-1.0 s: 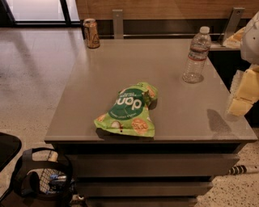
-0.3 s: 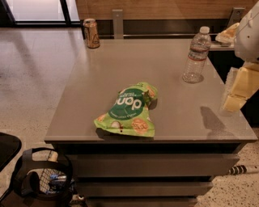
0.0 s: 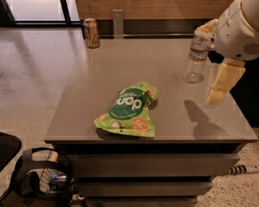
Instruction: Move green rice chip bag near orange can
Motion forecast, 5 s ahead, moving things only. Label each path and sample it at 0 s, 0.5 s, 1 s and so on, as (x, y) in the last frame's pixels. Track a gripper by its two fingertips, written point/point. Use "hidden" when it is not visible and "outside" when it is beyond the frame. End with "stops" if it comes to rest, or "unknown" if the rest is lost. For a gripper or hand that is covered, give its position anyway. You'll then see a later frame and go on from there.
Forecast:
green rice chip bag: (129, 110) (129, 110) (129, 110) (129, 110) (129, 110) (125, 111) (122, 111) (120, 108) (119, 106) (119, 106) (128, 94)
robot gripper: (195, 33)/(210, 105) (162, 39)/(185, 102) (134, 51)/(159, 108) (129, 55)/(155, 110) (124, 59)/(151, 112) (114, 70)/(144, 118) (104, 80)/(138, 124) (106, 87)/(131, 121) (109, 91)/(126, 118) (110, 91)/(126, 118) (120, 80)/(135, 106)

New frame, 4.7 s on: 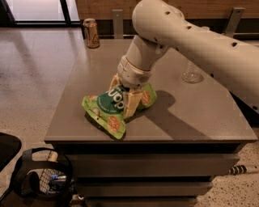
green rice chip bag: (119, 106) (133, 88) (142, 71) (143, 54) (137, 37) (135, 32) (135, 31) (133, 30) (131, 28) (128, 30) (125, 31)
robot gripper: (110, 91)/(126, 118) (124, 74)/(139, 100) (133, 58)/(148, 83) (135, 42)/(149, 66) (127, 26)/(142, 49) (126, 22)/(140, 43) (127, 22)/(138, 42) (127, 21)/(135, 41) (125, 19)/(133, 39) (123, 21)/(129, 40) (120, 24)/(126, 40)

